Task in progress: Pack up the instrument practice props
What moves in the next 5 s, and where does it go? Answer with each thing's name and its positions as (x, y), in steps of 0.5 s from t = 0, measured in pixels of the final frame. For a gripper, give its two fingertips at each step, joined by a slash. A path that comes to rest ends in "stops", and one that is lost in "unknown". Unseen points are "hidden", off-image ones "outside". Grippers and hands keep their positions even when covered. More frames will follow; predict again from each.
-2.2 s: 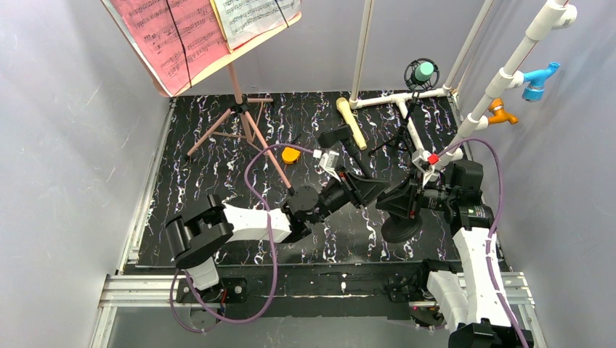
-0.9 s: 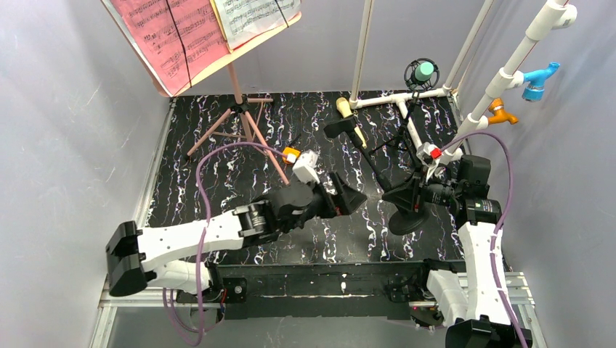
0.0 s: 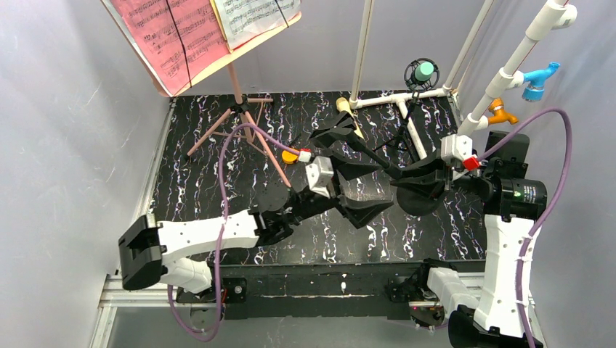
black round-base microphone stand: (381, 165) (381, 166) (383, 170) (387, 171) (391, 172) (393, 173) (393, 173) (394, 176) stops
robot's left gripper: (380, 167)/(393, 200) (392, 162)/(403, 186) (395, 166)/(399, 173) (400, 170)/(404, 176) (402, 167)/(406, 174) (376, 159)/(394, 191) (378, 160)/(391, 186) (395, 166)/(398, 178) (401, 171)/(402, 176) (390, 167)/(407, 177) (376, 164)/(391, 186)
robot's right gripper: (391, 177)/(392, 171) (389, 182)/(390, 176) (388, 185)/(389, 179) (385, 194)/(386, 182) (382, 201)/(383, 192) stops

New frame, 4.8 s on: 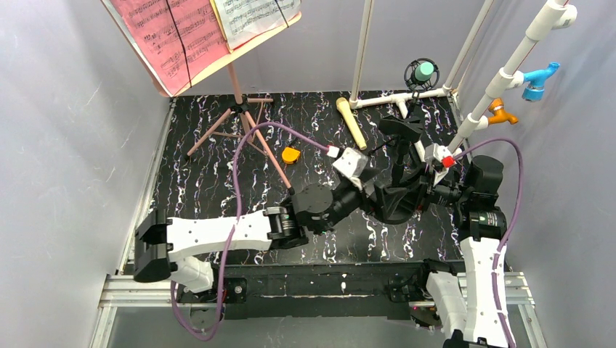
black round-base microphone stand: (398, 173) (393, 188) (392, 189) (387, 187) (347, 150) (335, 134) (329, 122) (323, 111) stops
robot's left gripper: (379, 169)/(405, 187) (385, 167)/(398, 189) (397, 172)/(403, 186) (392, 173)/(395, 178) (343, 127)/(349, 129) (318, 101)/(324, 101) (316, 91)/(321, 91) (306, 115)/(331, 119) (319, 134)/(337, 145) (298, 168)/(311, 187) (279, 181)/(297, 199)
robot's right gripper: (382, 192)/(383, 187) (381, 200)/(381, 195) (381, 202)/(381, 197) (379, 211)/(382, 185) (380, 204)/(393, 185) (385, 197)/(403, 180) (387, 195)/(406, 179) (389, 193)/(407, 178) (389, 195)/(407, 179) (389, 198)/(406, 184) (398, 191)/(418, 175)

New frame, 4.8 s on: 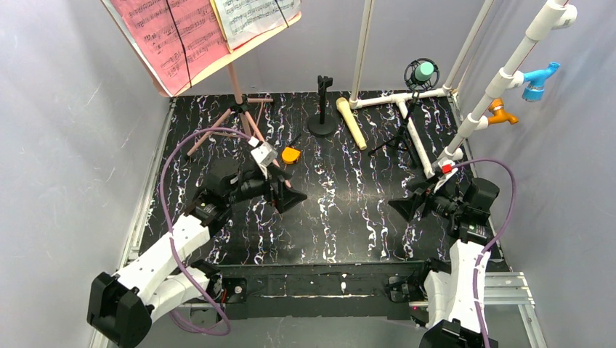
mint green microphone: (423, 74) (423, 74) (423, 74) (423, 74) hidden hidden hidden hidden hidden (392, 90) (361, 132)
black tripod stand with shock mount: (406, 117) (406, 117) (406, 117) (406, 117) (406, 117) (406, 117) (406, 117) (406, 117) (401, 116) (388, 131) (373, 166)
robot's left gripper: (292, 176)/(306, 195) (278, 181)/(296, 199) (275, 181)/(294, 200) (274, 184)/(292, 203) (273, 183)/(291, 202) (272, 182)/(290, 201) (271, 181)/(290, 200) (271, 181)/(290, 200) (270, 181)/(289, 200) (273, 181)/(291, 201) (280, 169)/(293, 197)
robot's right gripper: (389, 199)/(406, 185) (401, 192)/(420, 175) (399, 207)/(408, 179) (389, 159)/(402, 131) (398, 102)/(429, 97) (406, 96)/(434, 98) (405, 93)/(425, 94) (410, 93)/(420, 94) (407, 94)/(414, 94) (390, 115)/(396, 113) (371, 164)/(373, 158)

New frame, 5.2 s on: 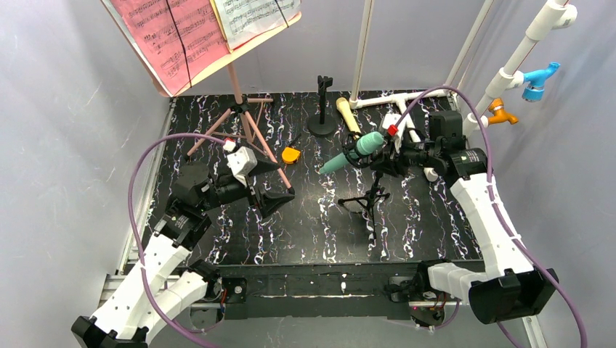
mint green microphone: (353, 152) (351, 160) (351, 160) (351, 160) (351, 160) (353, 159) (366, 132) (375, 119) (374, 135) (396, 150) (410, 158)
robot's left gripper: (281, 167)/(294, 195) (301, 170)/(311, 200) (326, 145)/(332, 182) (359, 140)/(362, 177) (368, 141)/(375, 172) (375, 141)/(379, 156) (392, 98)/(398, 115) (397, 75)/(405, 94) (372, 91)/(381, 101) (388, 105)/(398, 110) (414, 120)/(424, 126)
robot's right gripper: (370, 165)/(372, 160) (370, 185)/(375, 161) (386, 194)/(399, 167) (384, 207)/(399, 185) (386, 201)/(402, 180) (387, 201)/(403, 180) (387, 201)/(404, 179) (387, 202)/(404, 180) (395, 186)/(410, 157) (399, 179)/(406, 156) (401, 168)/(404, 159)

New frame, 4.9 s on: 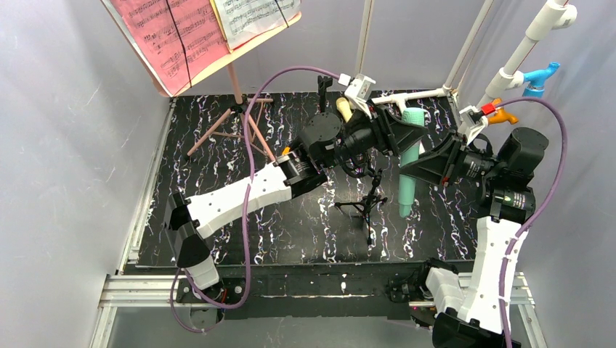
mint green microphone: (410, 161) (412, 147) (411, 153) (409, 159) (405, 160) (399, 158) (389, 153) (379, 141) (389, 132) (395, 127) (398, 126)
robot's left gripper: (416, 122)/(427, 128) (354, 128)/(375, 157) (285, 171)/(308, 198) (270, 199)/(288, 226) (271, 202)/(288, 229) (271, 202)/(288, 229) (272, 203)/(288, 230) (272, 204)/(288, 231) (287, 201)/(300, 230) (292, 202)/(301, 233) (289, 204)/(297, 235)
robot's right gripper: (401, 165)/(402, 162) (403, 153)/(406, 147) (408, 158)/(416, 153) (405, 164)/(413, 159) (399, 168)/(407, 162) (393, 166)/(400, 160) (383, 158)/(390, 153) (374, 139)/(384, 134) (378, 141)/(397, 130) (384, 184)/(402, 170) (388, 199)/(405, 186)

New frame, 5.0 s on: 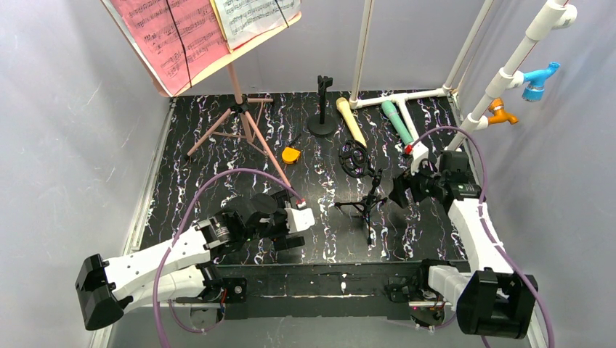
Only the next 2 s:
robot's right gripper: (389, 195)/(408, 182) (385, 207)/(399, 191) stops

